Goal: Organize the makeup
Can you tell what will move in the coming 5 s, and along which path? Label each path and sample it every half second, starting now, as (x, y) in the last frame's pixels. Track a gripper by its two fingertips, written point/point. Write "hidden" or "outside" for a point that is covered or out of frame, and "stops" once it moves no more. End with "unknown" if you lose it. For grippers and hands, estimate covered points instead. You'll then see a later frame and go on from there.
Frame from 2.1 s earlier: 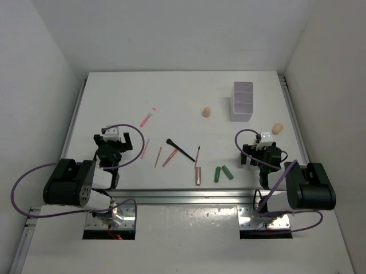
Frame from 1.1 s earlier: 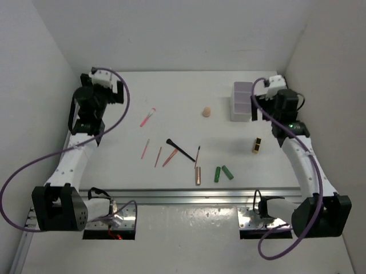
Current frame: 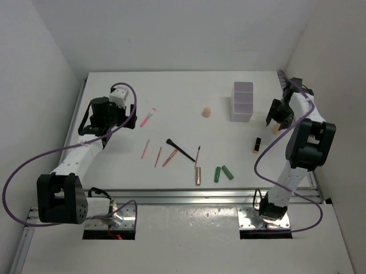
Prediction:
black and gold lipstick: (257, 145) (257, 145) (257, 145) (258, 145) (251, 123) (243, 97) (241, 94) (241, 98) (240, 104) hidden hidden
robot's left gripper: (119, 112)/(137, 117) (122, 114)/(139, 120) (121, 116)/(139, 122) (121, 116)/(139, 122) (120, 117)/(138, 122) (118, 117)/(136, 123) (117, 117)/(136, 123) (117, 117)/(136, 123) (117, 118)/(136, 124) (118, 119)/(136, 124) (122, 123)/(140, 129)
robot's right gripper: (268, 125)/(279, 129) (254, 138)/(264, 141) (255, 143)/(263, 145) (258, 142)/(262, 143) (250, 104)/(253, 104) (240, 94)/(243, 94) (239, 97)/(243, 97) (239, 99)/(243, 99) (238, 106)/(242, 106) (233, 101)/(246, 98) (220, 155)/(228, 151)

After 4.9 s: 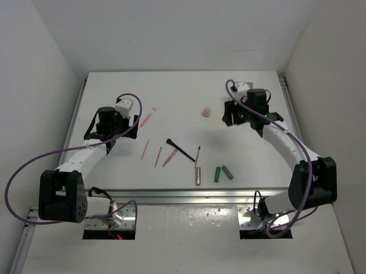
green tube: (228, 172) (228, 172) (231, 171) hidden hidden hidden hidden (242, 111) stops
green tube: (217, 174) (217, 174) (217, 174) (217, 174) (217, 174) (217, 174) (217, 174) (217, 174) (217, 174) (219, 174) (224, 167)
robot's left gripper: (120, 123)/(138, 128) (125, 124)/(143, 131) (125, 124)/(142, 131) (137, 121)/(148, 135) (148, 124)/(156, 139) (149, 124)/(157, 140) (150, 124)/(157, 140) (181, 132)/(181, 147) (167, 139)/(175, 148) (162, 142)/(170, 153) (161, 142)/(169, 154)
robot's right gripper: (223, 118)/(234, 115) (224, 171)/(231, 168) (230, 172)/(231, 171) (235, 127)/(238, 126) (240, 108)/(242, 106) (241, 106)/(243, 103) (238, 109)/(250, 97) (232, 133)/(246, 131) (221, 166)/(233, 166) (217, 173)/(225, 174) (222, 169)/(224, 169)

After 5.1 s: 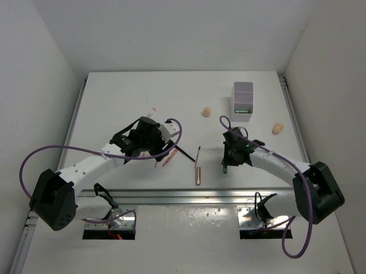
green tube: (225, 166) (236, 108) (240, 107) (241, 110) hidden (242, 111) (242, 111) (242, 111) hidden hidden hidden
rose gold tube: (198, 176) (198, 176) (198, 176) (198, 176) (198, 176) (198, 176) (198, 176) (202, 172) (217, 151) (231, 119) (234, 107)
robot's left gripper: (161, 142)/(169, 154) (153, 143)/(162, 153) (148, 144)/(157, 153) (148, 142)/(158, 152) (148, 142)/(157, 152) (135, 136)/(149, 144) (130, 134)/(145, 140) (129, 135)/(144, 142) (129, 137)/(144, 144) (130, 133)/(145, 140) (129, 130)/(144, 136)
robot's right gripper: (224, 163)/(226, 163) (238, 98)/(240, 100) (246, 100)/(248, 102) (247, 104)/(248, 107) (237, 102)/(247, 110) (196, 154)/(211, 151) (199, 174)/(209, 171) (199, 175)/(206, 173) (212, 174)/(216, 173) (234, 116)/(236, 114) (236, 108)/(238, 105)

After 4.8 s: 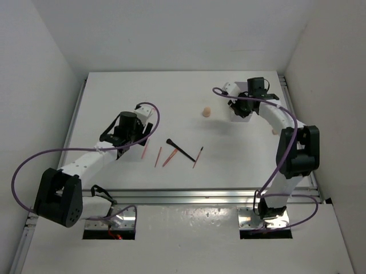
pink makeup brush: (148, 117) (148, 117) (148, 117) (148, 117) (148, 117) (148, 117) (149, 117) hidden hidden (236, 83) (240, 87)
robot's left gripper: (130, 128)/(144, 135) (129, 131)/(143, 138) (128, 127)/(143, 134) (133, 120)/(146, 126) (144, 108)/(153, 112) (145, 116)/(152, 119) (152, 116)/(152, 116) (166, 86)/(166, 86) (224, 57)/(224, 57) (238, 83)/(238, 83) (241, 88)/(241, 88)
robot's right gripper: (236, 112)/(238, 110) (239, 105)/(240, 102) (245, 109)/(247, 103) (243, 110)/(249, 99) (237, 104)/(250, 93) (235, 113)/(249, 103) (236, 112)/(250, 103) (250, 122)/(266, 118) (260, 130)/(276, 130) (263, 135)/(278, 135) (264, 133)/(280, 133)

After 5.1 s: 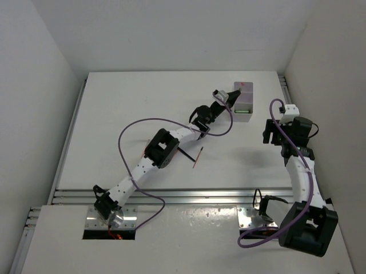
pink makeup brush: (240, 91) (239, 94) (243, 101) (244, 103) (244, 103) (244, 103) (244, 103) hidden hidden hidden hidden
beige makeup sponge: hidden hidden (277, 128) (277, 128) (277, 128) hidden (252, 67) hidden hidden hidden hidden
robot's left gripper: (240, 92)/(240, 92) (239, 93)/(239, 93) (229, 97)/(240, 108) (215, 70)/(227, 82) (177, 75)/(191, 87) (162, 75)/(175, 87) (154, 83)/(168, 94) (148, 83)/(162, 93) (146, 83)/(160, 93) stops
robot's right gripper: (264, 133)/(280, 133) (267, 132)/(283, 132) (270, 128)/(287, 130) (271, 128)/(285, 133) (275, 129)/(285, 132) (275, 127)/(277, 127) (253, 71)/(255, 72) (239, 80)/(240, 81) (249, 83)/(250, 84) (245, 88)/(246, 89) (242, 86)/(244, 89)

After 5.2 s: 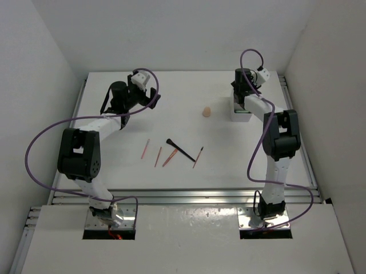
robot's left gripper: (146, 86)/(160, 95) (145, 86)/(159, 95) (145, 88)/(159, 97) (145, 89)/(159, 98) (145, 89)/(159, 98) (145, 89)/(159, 98) (145, 91)/(159, 100) stops
robot's right gripper: (240, 82)/(245, 89) (236, 80)/(245, 89) (235, 79)/(244, 89) (224, 75)/(238, 80) (236, 81)/(247, 85) (234, 83)/(244, 89) (232, 88)/(243, 94) (236, 84)/(240, 85) (241, 76)/(243, 76) (242, 84)/(242, 85) (242, 84)/(243, 84)

